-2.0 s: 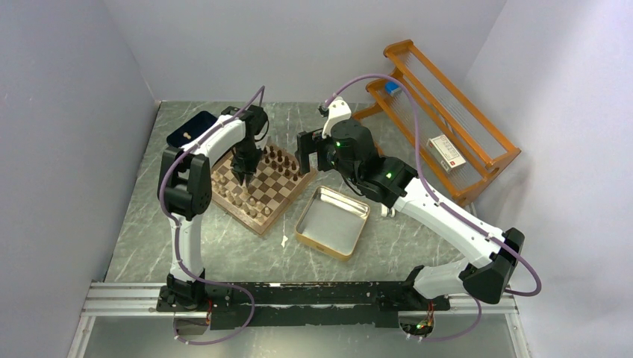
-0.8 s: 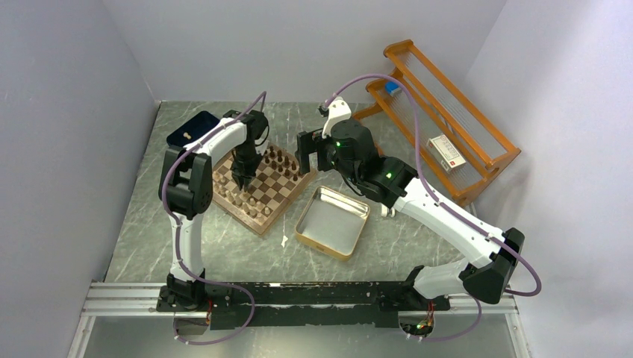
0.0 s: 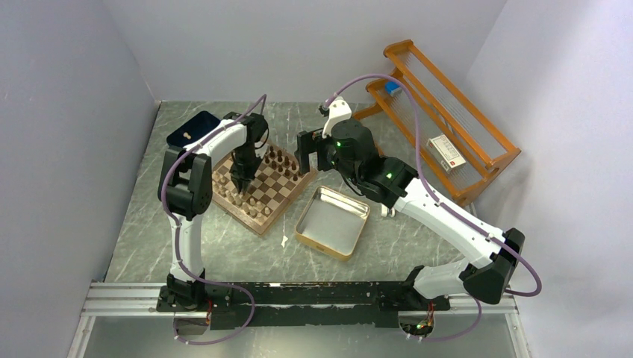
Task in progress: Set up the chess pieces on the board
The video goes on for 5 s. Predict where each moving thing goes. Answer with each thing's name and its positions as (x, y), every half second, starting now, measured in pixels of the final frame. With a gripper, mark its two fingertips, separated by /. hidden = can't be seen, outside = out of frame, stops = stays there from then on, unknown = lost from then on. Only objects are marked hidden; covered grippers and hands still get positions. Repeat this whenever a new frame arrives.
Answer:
robot's left gripper: (243, 193)/(245, 194) (243, 194)/(246, 195) (242, 194)/(245, 195) (242, 197)/(245, 198) (242, 197)/(244, 198) (233, 192)/(254, 200) (235, 172)/(261, 181) (211, 131)/(239, 126) (211, 178)/(226, 170) (193, 180)/(212, 171) (181, 164)/(203, 156)
robot's right gripper: (296, 152)/(327, 142) (297, 154)/(328, 143) (297, 154)/(328, 143) (297, 154)/(328, 143) (297, 154)/(328, 143) (297, 153)/(328, 142) (296, 153)/(327, 143) (273, 157)/(296, 149) (262, 192)/(268, 189) (248, 201)/(256, 196) (252, 203)/(259, 198)

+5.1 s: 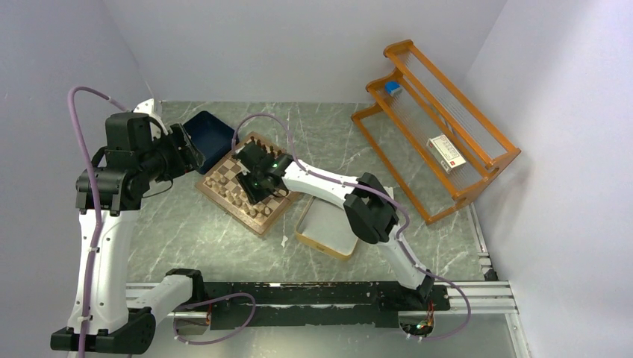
robot's left gripper: (181, 164)/(203, 156) (177, 164)/(200, 156) (177, 164)/(200, 156) (176, 164)/(200, 156) (176, 164)/(199, 156) (175, 164)/(199, 156) (172, 164)/(196, 156) (173, 165)/(194, 159) (189, 143)/(200, 139) (187, 137)/(193, 134) (185, 136)/(191, 132)
robot's right gripper: (251, 203)/(258, 198) (253, 202)/(258, 199) (253, 202)/(259, 198) (255, 202)/(258, 200) (249, 197)/(252, 195) (249, 199)/(253, 196) (240, 189)/(248, 184) (259, 165)/(278, 157) (292, 157)/(319, 143) (300, 159)/(328, 146) (291, 155)/(319, 141)

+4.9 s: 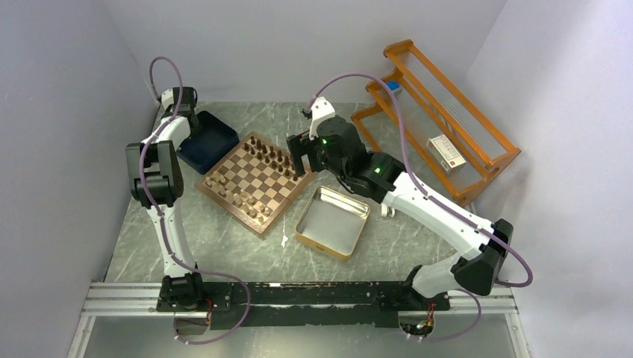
robot's left gripper: (184, 136)/(190, 132) (185, 140)/(191, 137) (188, 138)/(190, 136) (185, 133)/(188, 132) (221, 141)/(223, 140) (272, 172)/(274, 171) (282, 176)/(284, 175) (284, 176)/(285, 175) (285, 174)/(287, 172) (282, 169)/(286, 167) (284, 164)/(286, 163)
robot's right gripper: (292, 156)/(319, 143) (290, 154)/(317, 141) (288, 154)/(316, 142) (285, 143)/(313, 132) (294, 132)/(315, 131) (296, 178)/(305, 161) (286, 173)/(286, 154) (284, 180)/(283, 165) (282, 177)/(282, 172) (281, 172)/(282, 167) (281, 168)/(282, 164)

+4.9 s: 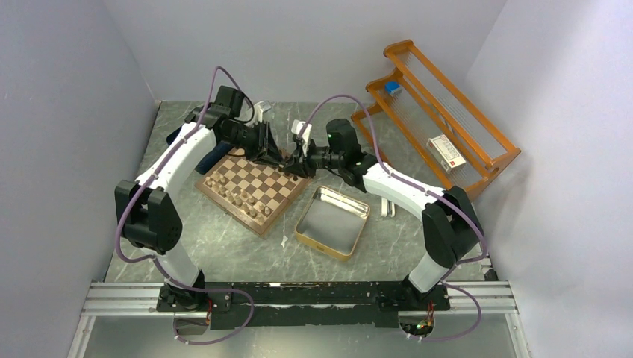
light wooden chess pawn: (283, 164) (281, 157) (267, 161) (246, 169) (232, 179) (229, 181) stops
robot's left gripper: (283, 165)/(286, 163) (281, 157)/(283, 156) (267, 159)/(269, 159) (238, 167)/(240, 167) (233, 177)/(235, 177) (230, 180)/(232, 180) (228, 183)/(230, 183) (228, 185)/(232, 185) (227, 181)/(233, 181) (225, 168)/(232, 168) (192, 130)/(197, 127)
robot's right gripper: (281, 169)/(283, 165) (278, 165)/(282, 156) (290, 168)/(304, 140) (299, 168)/(317, 145) (298, 168)/(317, 145) (298, 167)/(316, 143) (296, 166)/(314, 142) (296, 167)/(314, 142) (296, 166)/(314, 141) (296, 166)/(315, 142) (303, 163)/(325, 144)

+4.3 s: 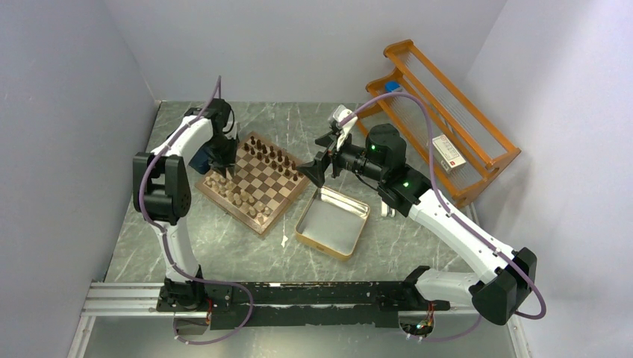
robot's left gripper: (227, 176)/(233, 176) (207, 131)/(213, 129) (189, 140)/(195, 138) (181, 151)/(192, 147) (178, 161)/(184, 158) (173, 156)/(177, 154) (170, 151)/(177, 148) (169, 140)/(176, 140) (174, 135)/(183, 138) (184, 148)/(191, 154) (179, 146)/(186, 151)
robot's right gripper: (296, 166)/(314, 141) (299, 161)/(321, 142) (309, 164)/(333, 144) (308, 169)/(331, 148) (307, 169)/(328, 148) (307, 169)/(329, 147) (307, 168)/(329, 147) (305, 171)/(326, 149) (298, 173)/(318, 154) (300, 173)/(320, 154) (302, 176)/(323, 157)

